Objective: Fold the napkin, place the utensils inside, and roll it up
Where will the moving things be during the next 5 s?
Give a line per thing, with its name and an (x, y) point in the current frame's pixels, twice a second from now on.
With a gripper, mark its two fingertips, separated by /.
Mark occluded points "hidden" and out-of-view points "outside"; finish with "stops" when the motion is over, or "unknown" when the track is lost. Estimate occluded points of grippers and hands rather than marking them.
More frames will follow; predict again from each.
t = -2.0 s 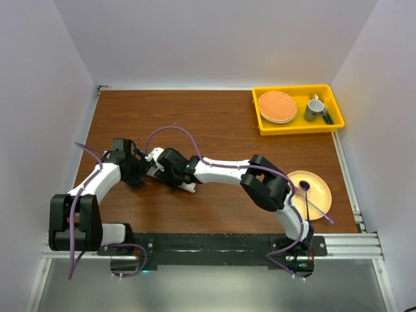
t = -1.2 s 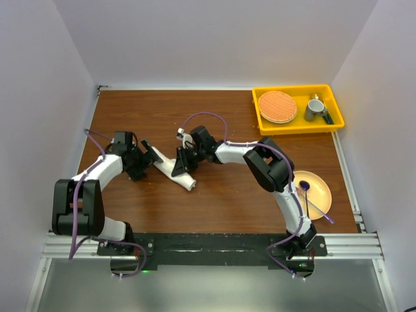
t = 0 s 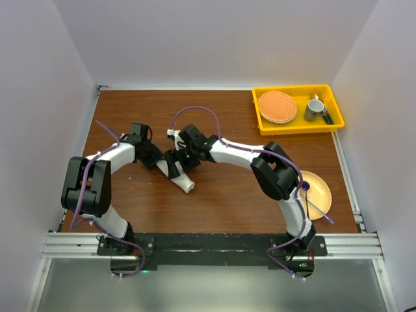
rolled white napkin: (174, 170) (174, 170) (174, 170) (176, 169) (177, 169) (180, 169) (185, 166) stops
robot's left gripper: (159, 165)/(164, 160) (159, 165)/(164, 160) (155, 167)/(165, 158) (148, 159)/(162, 149) (159, 163)/(174, 153) (164, 161)/(176, 154) (166, 160)/(175, 154) (168, 161)/(177, 155) (167, 161)/(175, 155) (154, 164)/(168, 153) (167, 164)/(182, 155)
robot's right gripper: (169, 178)/(183, 170) (165, 181)/(179, 166) (172, 175)/(176, 172) (173, 171)/(177, 172) (173, 172)/(176, 174) (171, 171)/(178, 173) (178, 168)/(193, 162) (177, 177)/(192, 161) (180, 171)/(189, 160) (182, 167)/(186, 165) (181, 166)/(184, 166)

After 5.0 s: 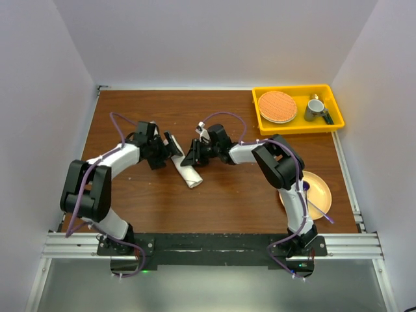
rolled white napkin: (184, 164) (186, 166) (187, 165) (187, 165) (190, 163) stops
robot's left gripper: (166, 164)/(181, 155) (173, 157)/(183, 151) (175, 156)/(180, 152) (175, 157)/(181, 153) (173, 157)/(183, 151) (166, 153)/(179, 143) (177, 158)/(189, 151) stops
robot's right gripper: (181, 165)/(184, 166) (184, 166)/(187, 167) (182, 160)/(196, 158) (179, 172)/(196, 161) (189, 170)/(194, 166) (188, 165)/(192, 165) (185, 167)/(189, 167) (185, 166)/(198, 163) (176, 171)/(192, 160) (180, 167)/(195, 156) (182, 166)/(192, 160)

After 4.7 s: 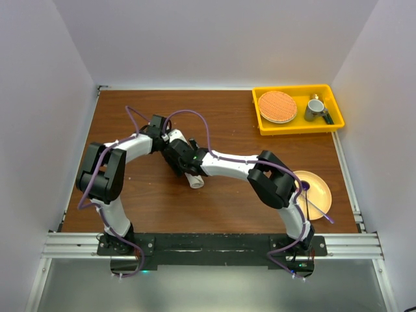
rolled white napkin: (188, 163) (191, 161) (195, 157) stops
robot's left gripper: (180, 158)/(187, 153) (179, 158)/(187, 152) (168, 147)/(177, 140) (186, 146)/(193, 141) (191, 139)/(196, 135) (194, 145)/(198, 142) (191, 137)/(196, 133) (183, 140)/(190, 135) (185, 156)/(190, 153) (185, 164)/(189, 162) (163, 145)/(170, 141)
robot's right gripper: (180, 167)/(195, 157) (184, 167)/(191, 162) (191, 159)/(198, 158) (194, 157)/(199, 157) (192, 157)/(199, 157) (191, 158)/(199, 157) (191, 160)/(203, 158) (192, 157)/(207, 156) (198, 165)/(204, 165) (196, 164)/(203, 163) (184, 154)/(204, 150)

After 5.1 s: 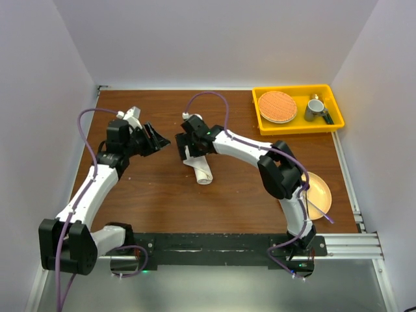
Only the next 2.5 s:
rolled white napkin: (198, 158) (197, 158) (197, 159) (207, 145) (219, 127) (219, 115)
robot's left gripper: (162, 145)/(169, 142) (162, 153)/(169, 149) (162, 153)/(170, 150) (163, 154)/(170, 150) stops
robot's right gripper: (183, 157)/(203, 152) (188, 160)/(207, 151) (187, 160)/(203, 153) (198, 150)/(206, 148) (218, 121)/(226, 124) (216, 105)/(227, 114)

